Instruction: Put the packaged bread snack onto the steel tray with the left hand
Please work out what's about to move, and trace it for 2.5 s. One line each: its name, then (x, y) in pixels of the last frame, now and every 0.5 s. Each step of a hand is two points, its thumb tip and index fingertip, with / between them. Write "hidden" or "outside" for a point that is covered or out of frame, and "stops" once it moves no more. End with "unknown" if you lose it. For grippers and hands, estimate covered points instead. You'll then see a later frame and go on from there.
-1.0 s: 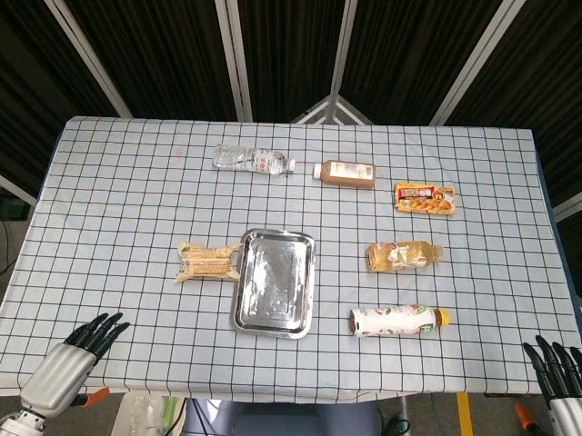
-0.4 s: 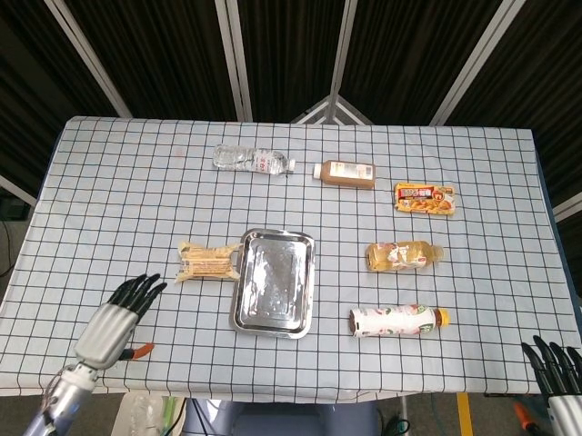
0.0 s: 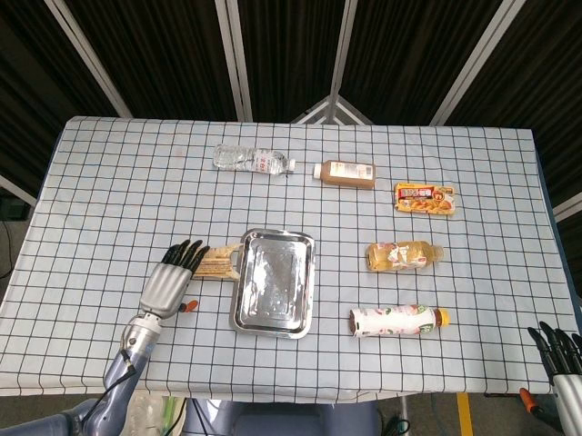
packaged bread snack: (208, 262) (207, 263) (207, 263) (245, 260) (285, 276) (285, 276)
left robot hand: (197, 302)/(209, 246) (211, 289)/(220, 237) (215, 279)/(219, 240) (252, 277)/(257, 234) (284, 293)/(305, 242) (193, 332)/(216, 273)
right robot hand: (522, 389)/(528, 328) (533, 381)/(544, 319) (532, 379)/(542, 318) (537, 376)/(552, 315) (547, 376)/(562, 315) (531, 384)/(543, 322)

